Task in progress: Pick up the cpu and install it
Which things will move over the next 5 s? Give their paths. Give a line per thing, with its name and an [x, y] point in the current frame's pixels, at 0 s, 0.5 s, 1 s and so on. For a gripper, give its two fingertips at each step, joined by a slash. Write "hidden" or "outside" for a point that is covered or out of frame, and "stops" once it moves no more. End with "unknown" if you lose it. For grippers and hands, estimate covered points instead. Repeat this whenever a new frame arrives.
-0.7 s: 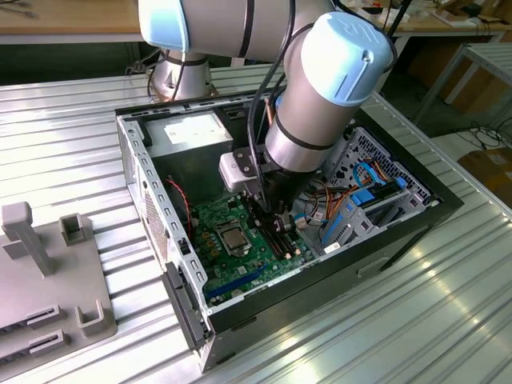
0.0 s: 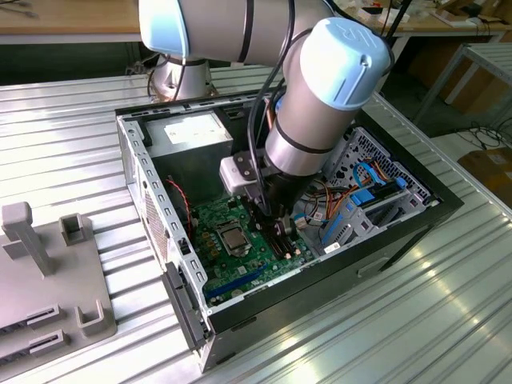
gripper: [254, 229]/[254, 229] [254, 231]/[255, 231] [254, 233]/[255, 233] [254, 236]/[254, 236] stops

